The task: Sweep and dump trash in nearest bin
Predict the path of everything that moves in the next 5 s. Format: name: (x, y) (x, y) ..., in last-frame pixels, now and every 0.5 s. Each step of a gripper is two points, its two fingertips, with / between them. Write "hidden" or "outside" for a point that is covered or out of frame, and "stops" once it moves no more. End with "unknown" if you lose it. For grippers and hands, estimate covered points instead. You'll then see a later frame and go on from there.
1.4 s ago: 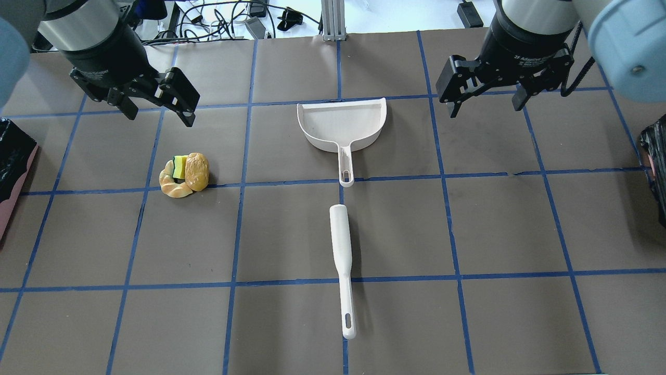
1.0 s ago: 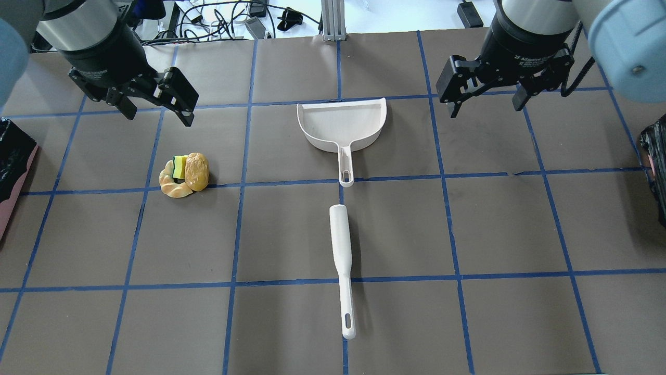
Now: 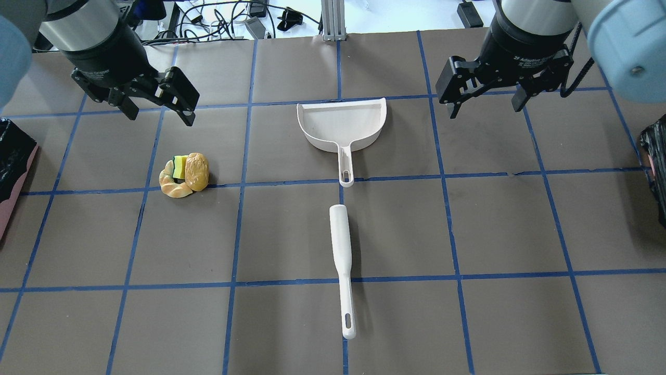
robot's left gripper: (140, 117)/(192, 122) (138, 122)/(190, 126) (139, 128)/(191, 130) (154, 123)/(204, 121) (188, 115)/(233, 113) (235, 108)/(277, 107) (279, 110)/(319, 110) (306, 122)/(344, 120) (319, 148)/(356, 146) (324, 164)/(359, 163) (333, 168)/(358, 167)
robot's right gripper: (453, 111)/(512, 105) (453, 110)/(512, 104) (455, 106)/(514, 100) (456, 106)/(515, 100) (404, 136)/(460, 133) (341, 227)/(392, 219) (327, 280)/(372, 270) (333, 299)/(375, 290) (330, 307)/(367, 301) (333, 309)/(365, 304) (342, 307)/(355, 305)

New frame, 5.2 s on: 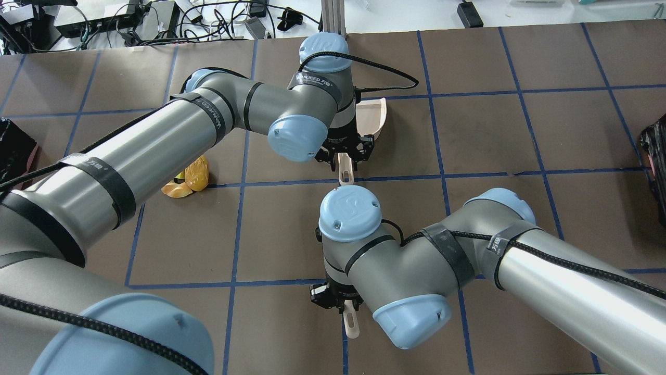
white dustpan: (342, 129) (339, 125) (332, 120) (290, 107) (252, 106) (211, 117) (168, 135) (126, 152) (111, 165) (100, 178) (105, 177)
white hand brush: (344, 268) (348, 269) (352, 270) (355, 259) (351, 246) (325, 237) (284, 231) (244, 224) (216, 219) (189, 214) (181, 214)
robot's left gripper: (335, 169)/(358, 168) (341, 170)/(354, 170) (317, 157)/(331, 158) (248, 134)/(261, 138) (197, 131)/(207, 138) (144, 132)/(149, 142) (89, 140)/(88, 151) (56, 147)/(52, 159) (41, 156)/(37, 168) (40, 165)/(35, 176) (44, 165)/(39, 176)
robot's right gripper: (342, 307)/(355, 305) (342, 307)/(355, 307) (338, 307)/(351, 310) (338, 291)/(349, 298) (329, 277)/(339, 286) (292, 260)/(301, 268) (253, 252)/(261, 260) (216, 244)/(224, 252) (187, 240)/(195, 247) (164, 235)/(172, 241) (156, 236)/(165, 242)

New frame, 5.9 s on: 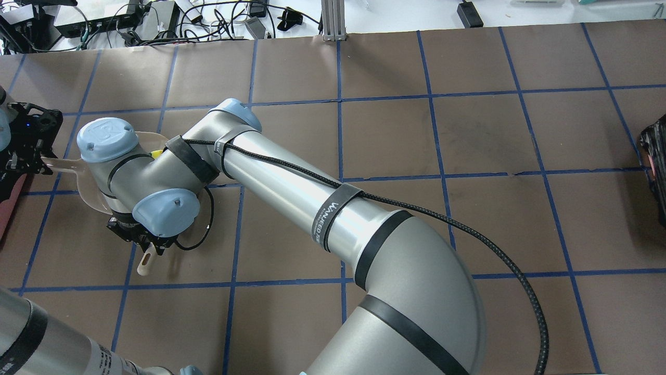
white dustpan: (114, 174) (114, 175) (114, 176) (114, 176) (114, 176) (114, 176) (114, 176) (115, 176) (121, 175) (119, 168) (95, 160)
white hand brush: (166, 214) (156, 211) (146, 208) (156, 197) (175, 177) (182, 161) (161, 169) (154, 172) (178, 169) (236, 176) (297, 202)
croissant: hidden hidden hidden hidden (117, 185) (117, 185) (115, 187) (112, 192) (122, 192) (122, 186) (98, 181)
yellow-green sponge: (156, 159) hidden hidden hidden hidden (132, 165) (128, 166) (114, 171) (120, 170) (117, 164) (90, 159)
golden bread roll: hidden hidden hidden hidden hidden hidden hidden (130, 159) (138, 158) (132, 148) (104, 141)
robot's left gripper: (57, 163)/(52, 174) (59, 165)/(55, 176) (60, 166)/(55, 177) (60, 166)/(55, 177) (60, 167)/(55, 177) (60, 167)/(55, 177) (60, 166)/(55, 177) (61, 167)/(56, 178) (66, 167)/(62, 178) (71, 168)/(68, 179) (38, 168)/(36, 180)
robot's right gripper: (150, 249)/(161, 251) (142, 250)/(155, 248) (137, 249)/(150, 247) (134, 231)/(146, 234) (159, 198)/(169, 204) (163, 189)/(173, 194) (157, 208)/(169, 207) (153, 212)/(165, 210) (174, 210)/(186, 208) (228, 215)/(240, 214) (301, 245)/(313, 244)

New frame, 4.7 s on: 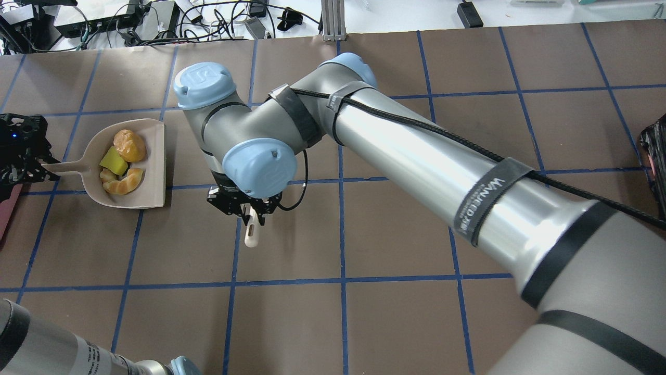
white dustpan: (118, 165) (84, 159) (48, 153) (11, 147) hidden hidden hidden hidden hidden hidden hidden
white hand brush: (257, 179) (315, 213) (337, 229) (338, 236) stops
croissant: (121, 183) (87, 180) (50, 173) (11, 165) hidden hidden hidden hidden hidden hidden hidden
yellow-green sponge: (114, 161) (79, 158) hidden hidden hidden hidden hidden hidden hidden hidden hidden
golden bread roll: (129, 145) (93, 139) (54, 134) (12, 130) hidden hidden hidden hidden hidden hidden hidden
robot's left gripper: (62, 168)/(60, 179) (24, 168)/(23, 180) outside outside outside outside outside outside outside outside outside
robot's right gripper: (249, 221)/(261, 221) (319, 256)/(332, 255) (334, 270)/(347, 271) (329, 274)/(342, 275) (329, 274)/(341, 276) (331, 272)/(343, 274) (330, 261)/(355, 265) (319, 206)/(362, 217) (332, 150)/(381, 165) (342, 146)/(398, 162) (387, 121)/(446, 125)

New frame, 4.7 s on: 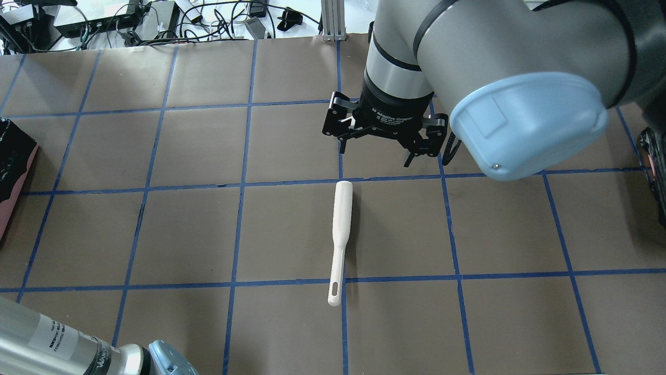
white dustpan: hidden hidden (2, 46) (49, 32) (106, 34) (173, 54) (237, 74) (283, 91) (316, 94) (332, 98) (336, 107)
robot's left gripper: outside outside outside outside (32, 62)/(43, 72) (116, 84)/(129, 91) (192, 105)/(206, 109) (254, 122)/(268, 124) (296, 120)/(310, 120) (322, 126)/(336, 126) (326, 137)/(340, 137)
robot's right gripper: (348, 145)/(406, 158) (412, 108)/(471, 110) (462, 103)/(522, 98) stops

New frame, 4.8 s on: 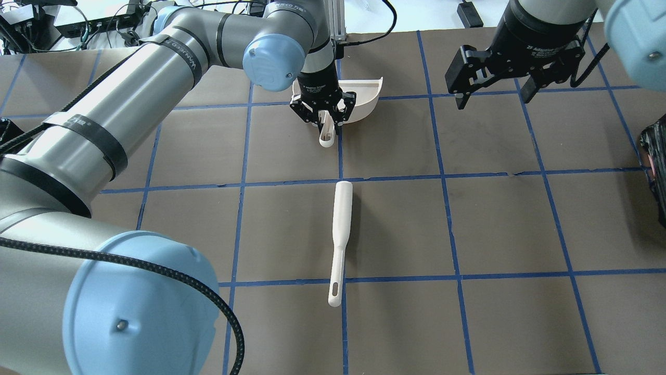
white dustpan: (335, 105) (337, 109) (340, 112) (342, 116) stops
robot's left gripper: (325, 133)/(339, 132) (329, 140)/(343, 139) (331, 142)/(345, 141) (337, 144)/(350, 143) (336, 149)/(351, 148) (324, 145)/(362, 142) (314, 132)/(354, 131) (281, 129)/(323, 130) (247, 137)/(292, 138) (206, 140)/(258, 141) (167, 154)/(225, 156)

